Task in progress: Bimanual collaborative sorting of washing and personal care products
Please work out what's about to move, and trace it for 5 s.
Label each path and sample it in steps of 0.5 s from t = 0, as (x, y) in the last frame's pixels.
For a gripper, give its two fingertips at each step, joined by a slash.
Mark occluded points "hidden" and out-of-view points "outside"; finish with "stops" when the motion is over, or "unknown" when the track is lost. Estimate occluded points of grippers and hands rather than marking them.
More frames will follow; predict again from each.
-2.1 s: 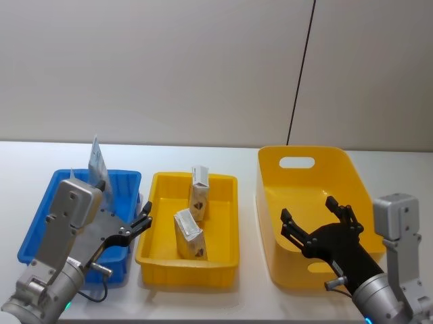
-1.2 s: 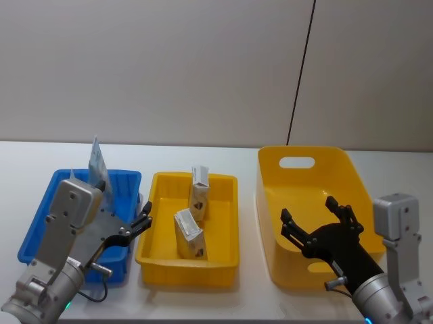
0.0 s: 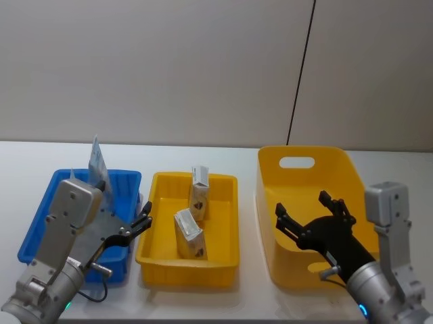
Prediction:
small white carton: (190, 236) (190, 236) (190, 236) (190, 236) (190, 236) (190, 236) (190, 236) (190, 236) (188, 236) (187, 232) (199, 217)
robot's right gripper: (278, 206)/(321, 193) (262, 200)/(303, 189) (242, 197)/(282, 187) (220, 201)/(258, 188) (201, 216)/(236, 197) (190, 224)/(223, 203) (178, 225)/(211, 202) (170, 233)/(202, 210) (170, 240)/(195, 221) (176, 237)/(188, 228) (188, 219)/(201, 210)

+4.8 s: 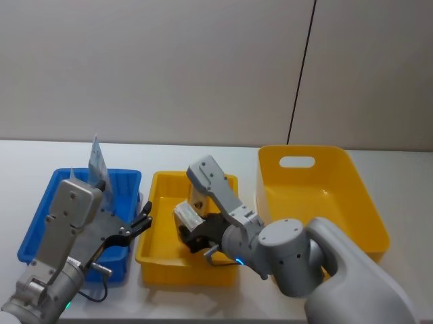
small white carton: (190, 227) (212, 202) (269, 188) (313, 184) (306, 205) (301, 217) stops
robot's left gripper: (105, 184)/(148, 206) (105, 184)/(148, 206) (105, 184)/(148, 206) (105, 184)/(148, 206) (105, 184)/(148, 206) (98, 184)/(142, 204) (73, 179)/(118, 195) (57, 176)/(103, 189) (53, 185)/(98, 194) (62, 194)/(94, 197) (75, 199)/(87, 199)
robot's right gripper: (180, 230)/(192, 221) (207, 201)/(220, 193) (261, 181)/(277, 174) (311, 178)/(329, 173) (317, 183)/(356, 174) (311, 177)/(355, 163) (299, 176)/(344, 158) (294, 182)/(338, 161) (292, 186)/(337, 164) stops

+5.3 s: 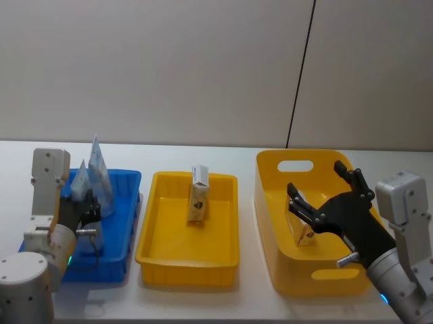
blue and white refill pouch: (86, 211) (92, 183) (107, 162) (141, 146) (181, 139) (203, 138) (210, 138) (214, 138) (219, 136) (240, 137) (285, 144)
robot's left gripper: (78, 193)/(88, 194) (83, 165)/(93, 166) (97, 144)/(107, 147) (135, 130)/(145, 133) (180, 124)/(189, 129) (202, 125)/(210, 130) (207, 125)/(216, 131) (209, 125)/(218, 131) (204, 120)/(228, 135) (196, 116)/(236, 141) (196, 116)/(236, 141)
robot's right gripper: (289, 185)/(335, 163) (286, 186)/(332, 164) (279, 191)/(323, 168) (261, 199)/(301, 173) (242, 200)/(279, 172) (224, 195)/(258, 164) (204, 187)/(235, 153) (196, 171)/(215, 148) (200, 159)/(211, 148) (229, 150)/(236, 145) (279, 155)/(286, 151)

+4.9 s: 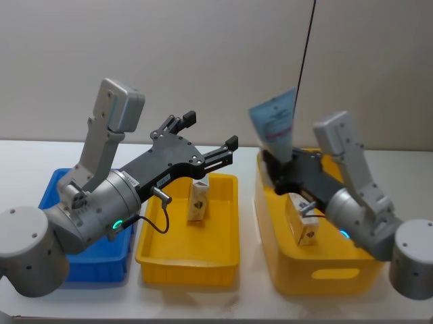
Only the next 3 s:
blue and white refill pouch: (276, 138) (323, 164) (325, 194) (321, 215) (323, 247) (309, 247) (301, 248)
robot's right gripper: (267, 152)/(274, 148) (308, 170)/(326, 162) (307, 179)/(341, 165) (304, 176)/(342, 160) (304, 156)/(344, 137) (301, 137)/(343, 116) (300, 132)/(342, 110)

